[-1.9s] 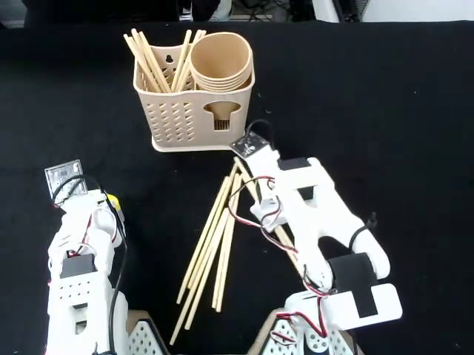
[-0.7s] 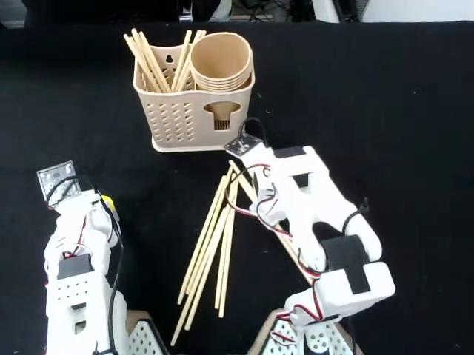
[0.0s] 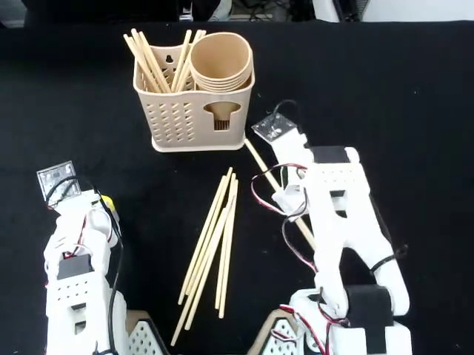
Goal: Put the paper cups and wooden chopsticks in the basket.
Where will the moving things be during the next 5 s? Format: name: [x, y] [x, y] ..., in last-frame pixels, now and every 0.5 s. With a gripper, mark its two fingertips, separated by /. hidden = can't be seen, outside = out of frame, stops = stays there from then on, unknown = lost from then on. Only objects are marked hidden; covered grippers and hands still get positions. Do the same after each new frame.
wooden chopstick: [281, 196] [268, 148] [255, 100] [241, 52] [174, 41] [159, 60] [165, 75] stops
left gripper: [98, 203]/[105, 199] [98, 203]/[105, 199] [98, 203]/[105, 199] [98, 203]/[105, 199] [98, 203]/[105, 199] [98, 203]/[105, 199] [104, 205]/[111, 201] [135, 214]/[142, 214] [167, 224]/[175, 227] [193, 232]/[202, 236] [199, 226]/[214, 233]
right gripper: [281, 200]/[287, 197] [265, 153]/[273, 150] [249, 106]/[259, 103] [233, 59]/[245, 56] [163, 6]/[176, 4] [148, 27]/[161, 24] [172, 62]/[184, 59] [243, 89]/[258, 87] [305, 127]/[321, 126] [318, 186]/[330, 186] [315, 203]/[326, 203]

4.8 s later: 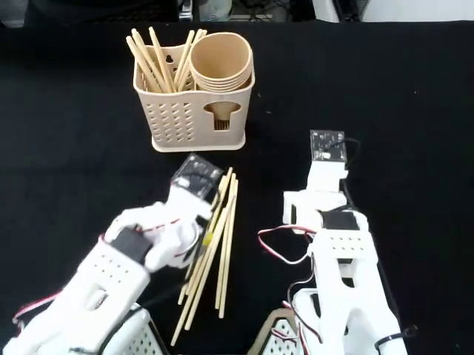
wooden chopstick: [202, 239] [202, 239] [200, 236] [196, 230] [177, 211] [132, 198] [132, 198] [132, 198] [135, 193] [140, 186] [145, 179]
wooden chopstick: [209, 230] [209, 230] [206, 231] [202, 225] [193, 210] [164, 220] stops
wooden chopstick: [199, 275] [199, 275] [191, 271] [187, 268] stops
wooden chopstick: [210, 260] [210, 260] [202, 256] [197, 254] stops
left gripper: [198, 233]/[207, 238] [201, 215]/[223, 225] [205, 218]/[219, 225] [207, 215]/[215, 220] [204, 203]/[212, 209] [180, 207]/[188, 213] [142, 199]/[153, 207] [112, 192]/[125, 201] [122, 186]/[136, 197] [135, 180]/[150, 192] [145, 174]/[161, 188]

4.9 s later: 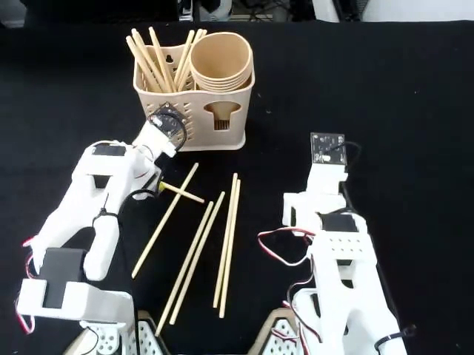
wooden chopstick: [144, 180] [147, 175] [149, 171] [150, 169] [150, 169] [150, 169] [150, 169] [150, 169] [150, 169] [148, 183] [139, 220]
left gripper: [145, 175]/[161, 189] [146, 174]/[161, 188] [146, 170]/[161, 183] [143, 168]/[158, 180] [139, 171]/[153, 184] [137, 177]/[147, 189] [99, 174]/[111, 185] [78, 155]/[93, 157] [90, 155]/[108, 158] [92, 171]/[110, 175] [106, 203]/[123, 208]

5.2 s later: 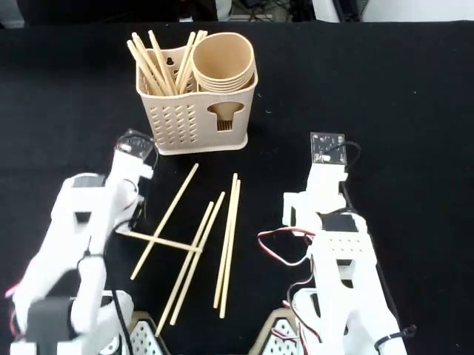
wooden chopstick: [136, 235] [136, 235] [136, 235] [135, 235] [135, 234] [129, 250] [137, 245] [149, 233] [161, 220] stops
wooden chopstick: [164, 220] [164, 220] [164, 220] [164, 220] [164, 220] [174, 224] [176, 223] [174, 221] [173, 218] [171, 214] [171, 214]
left gripper: [111, 215]/[128, 221] [126, 231]/[142, 243] [139, 238]/[153, 256] [148, 236]/[162, 255] [150, 234]/[164, 252] [152, 234]/[162, 248] [154, 231]/[164, 244] [158, 227]/[166, 239] [161, 223]/[169, 234] [172, 211]/[184, 226] [153, 212]/[164, 229]

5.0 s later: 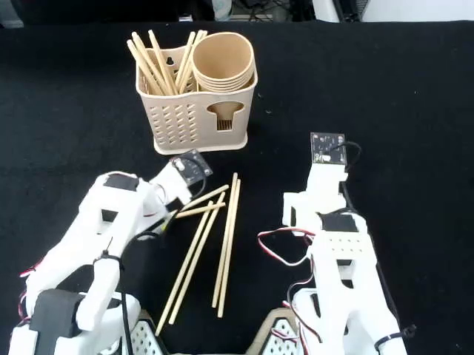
wooden chopstick: [162, 219] [159, 213] [162, 214] [163, 217] [161, 216] [156, 213] [150, 200] [150, 200] [151, 198] [152, 196] [153, 200]
wooden chopstick: [171, 214] [171, 214] [171, 215] [172, 217] [173, 220] [175, 224] [173, 216] [170, 214] [171, 213] [170, 209] [170, 213]
left gripper: [153, 212]/[164, 229] [150, 214]/[161, 230] [152, 218]/[162, 234] [154, 222]/[165, 239] [155, 224]/[166, 241] [155, 224]/[166, 241] [139, 211]/[150, 227] [133, 204]/[145, 220] [134, 204]/[145, 220] [135, 205]/[145, 221] [143, 211]/[154, 228]

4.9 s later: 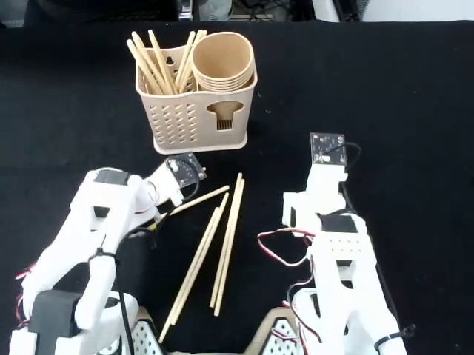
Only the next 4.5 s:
wooden chopstick: [152, 198] [157, 205] [162, 212] [163, 214] [166, 222] [164, 222] [159, 220] [167, 210] [166, 165] [163, 158]
wooden chopstick: [170, 213] [171, 213] [171, 214] [171, 215] [170, 216] [167, 214] [162, 211] [171, 201] [166, 157] [138, 121]
left gripper: [142, 211]/[153, 228] [145, 213]/[156, 229] [148, 215]/[158, 231] [149, 216]/[159, 233] [149, 221]/[156, 232] [146, 222]/[152, 231] [142, 220]/[148, 229] [148, 212]/[153, 220] [148, 171]/[156, 176] [129, 134]/[138, 137]

